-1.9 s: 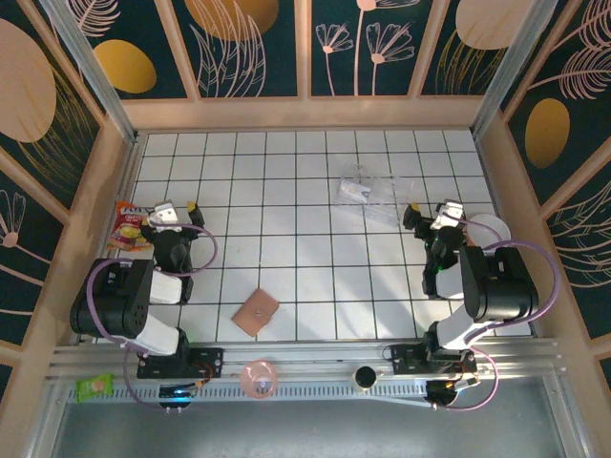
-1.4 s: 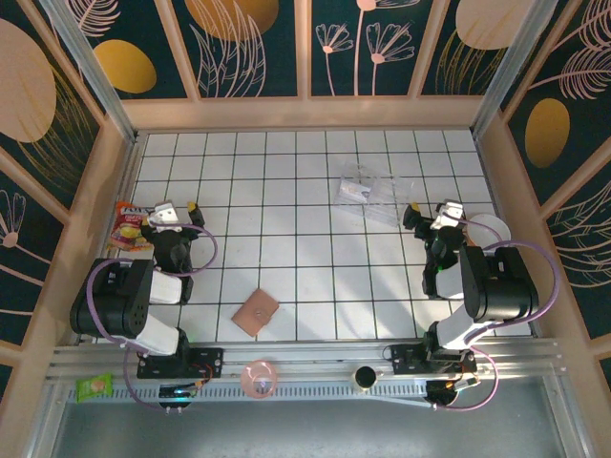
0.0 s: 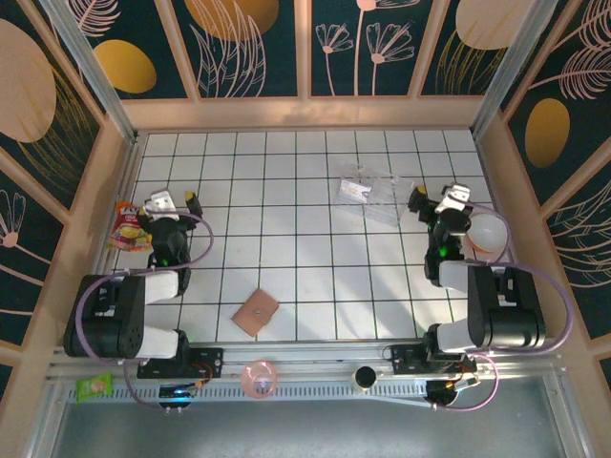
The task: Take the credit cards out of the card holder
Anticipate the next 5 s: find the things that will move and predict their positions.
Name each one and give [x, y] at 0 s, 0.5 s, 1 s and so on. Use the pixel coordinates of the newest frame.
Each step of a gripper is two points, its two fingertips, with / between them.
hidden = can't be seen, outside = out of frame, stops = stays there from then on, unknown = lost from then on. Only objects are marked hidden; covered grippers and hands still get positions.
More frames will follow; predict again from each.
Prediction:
clear plastic box: [373, 197] [373, 197] [373, 197] [373, 197] [363, 199] [331, 206] [308, 213] [301, 217] stops
robot's left gripper: [150, 205]/[185, 194] [144, 217]/[163, 190] [191, 219]/[202, 204] [203, 221]/[212, 211] [206, 222]/[216, 212] [211, 224]/[222, 215] [212, 227]/[223, 218] [214, 232]/[226, 223] [212, 236]/[225, 226] [212, 243]/[226, 233] [214, 244]/[228, 233]
robot's right gripper: [423, 188]/[456, 197] [432, 172]/[456, 193] [403, 198]/[415, 206] [399, 204]/[407, 209] [391, 205]/[395, 207] [359, 211]/[364, 213] [339, 219]/[344, 220] [329, 227]/[345, 231] [287, 257]/[305, 252] [267, 307]/[279, 298] [267, 302]/[267, 302]

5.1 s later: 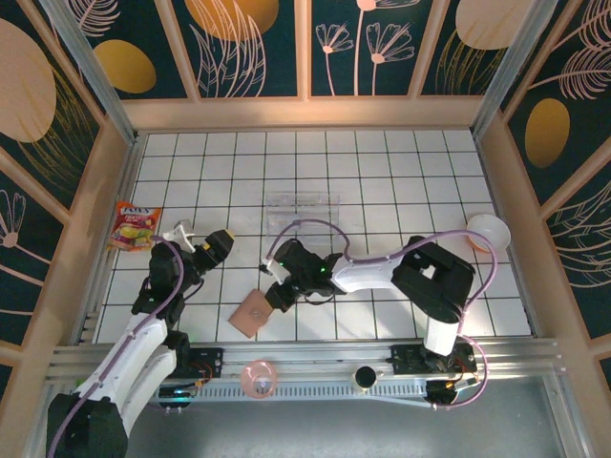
pink leather card holder: [252, 313] [284, 279] [289, 272] [293, 272] [293, 267] [288, 258] [284, 248] [281, 243] [280, 244] [281, 247] [289, 263]
robot's left gripper: [217, 244]/[230, 234] [250, 250]/[261, 245] [274, 250]/[283, 252] [288, 255]/[292, 261] [289, 255]/[291, 257] [289, 249]/[290, 249] [270, 236]/[271, 236] [270, 233]/[270, 233] [268, 236]/[269, 236] [270, 238]/[270, 237] [278, 255]/[278, 255]
robot's right gripper: [269, 300]/[269, 300] [294, 272]/[294, 272] [299, 272]/[299, 272] [305, 261]/[305, 261] [306, 253]/[306, 253] [306, 221]/[318, 216] [285, 235]/[301, 233] [276, 242]/[293, 239] [278, 243]/[292, 240] [285, 241]/[285, 241] [314, 259]/[314, 259]

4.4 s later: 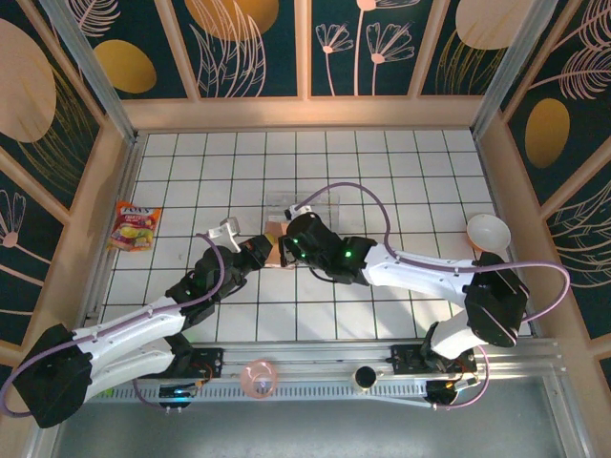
pink leather card holder: [280, 244] [287, 260] [294, 275] [297, 284] [292, 284] [287, 284] [288, 284] [294, 286] [300, 288] [314, 285] [313, 284]
robot's left gripper: [269, 237]/[270, 237] [277, 248]/[277, 247] [283, 270]/[284, 269] [280, 279]/[293, 275] [269, 265]/[287, 259] [258, 263]/[278, 259] [260, 272]/[273, 271] [261, 280]/[268, 279] [260, 278]/[272, 276] [264, 279]/[279, 278] [268, 273]/[285, 271]
robot's right gripper: [284, 241]/[284, 241] [311, 252]/[311, 252] [318, 272]/[318, 272] [322, 275]/[322, 275] [320, 276]/[320, 276] [302, 265]/[302, 265] [313, 267]/[313, 267] [318, 268]/[318, 268] [306, 259]/[306, 259] [356, 272]/[356, 272] [352, 269]/[369, 272]

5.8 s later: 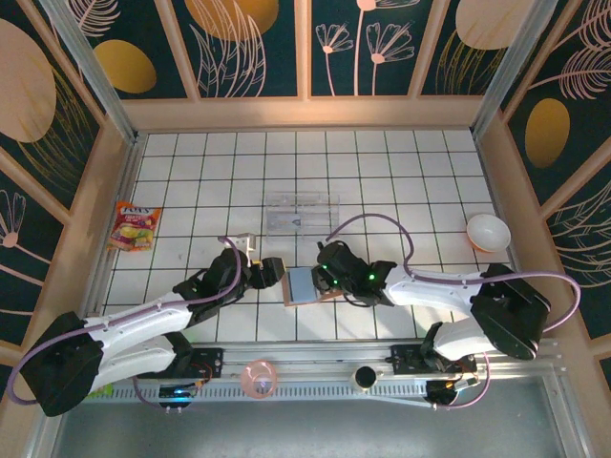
robot's left gripper: [261, 264]/[281, 262] [262, 270]/[282, 268] [273, 278]/[289, 278] [262, 265]/[282, 263] [250, 267]/[271, 264] [255, 270]/[272, 269] [274, 281]/[280, 281] [288, 281]/[288, 281] [289, 280]/[289, 280] [289, 277]/[289, 277] [291, 275]/[291, 275]
robot's right gripper: [316, 274]/[322, 273] [329, 279]/[331, 278] [329, 277]/[329, 277] [299, 279]/[316, 273] [292, 286]/[316, 277] [294, 285]/[311, 279] [301, 282]/[307, 280] [302, 281]/[308, 280] [325, 281]/[340, 280] [328, 268]/[335, 267] [325, 282]/[325, 282]

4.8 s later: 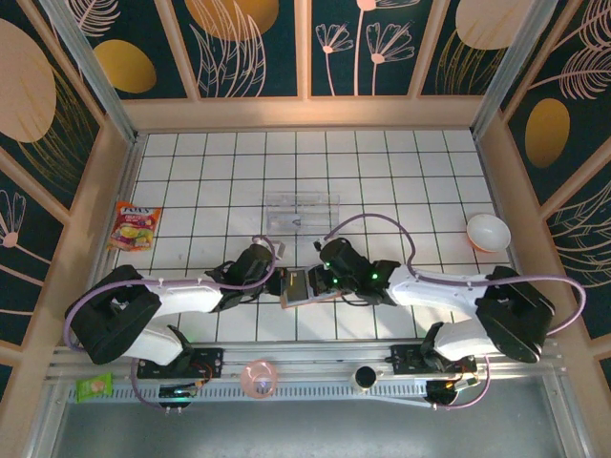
robot's left gripper: [289, 277]/[289, 277] [292, 270]/[293, 270] [275, 281]/[286, 283] [276, 282]/[285, 283] [280, 278]/[287, 279] [281, 278]/[287, 279] [281, 279]/[286, 279] [288, 272]/[291, 272] [296, 272]/[296, 272] stops
robot's right gripper: [312, 276]/[312, 276] [323, 280]/[330, 280] [309, 277]/[314, 276] [304, 281]/[310, 281] [303, 281]/[309, 281] [304, 281]/[310, 282] [308, 281]/[316, 281] [308, 275]/[316, 275] [310, 279]/[317, 279] stops

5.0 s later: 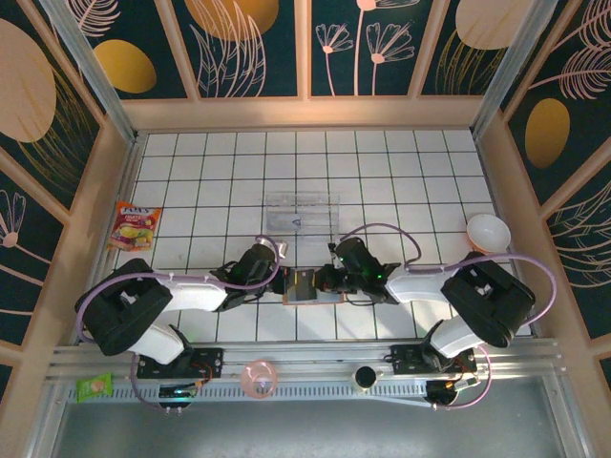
black credit card: [305, 284] [321, 282] [318, 284] [317, 284] [317, 283] [324, 266] [319, 250] [315, 233] [310, 217] [321, 216] [321, 217]
robot's left gripper: [294, 275]/[294, 276] [291, 275]/[294, 276] [292, 277]/[292, 277] [295, 277]/[295, 277] [295, 276]/[295, 276] [290, 267]/[302, 270] [256, 251]/[281, 251] [250, 256]/[276, 252] [252, 259]/[277, 254] [256, 254]/[282, 249] [256, 253]/[282, 248]
robot's right gripper: [315, 281]/[315, 281] [328, 277]/[328, 277] [325, 280]/[325, 280] [320, 280]/[326, 280] [321, 277]/[321, 277] [326, 260]/[326, 260] [304, 223]/[304, 223] [300, 207]/[300, 207] [305, 216]/[305, 216] [318, 213]/[318, 213] [316, 215]/[316, 215]

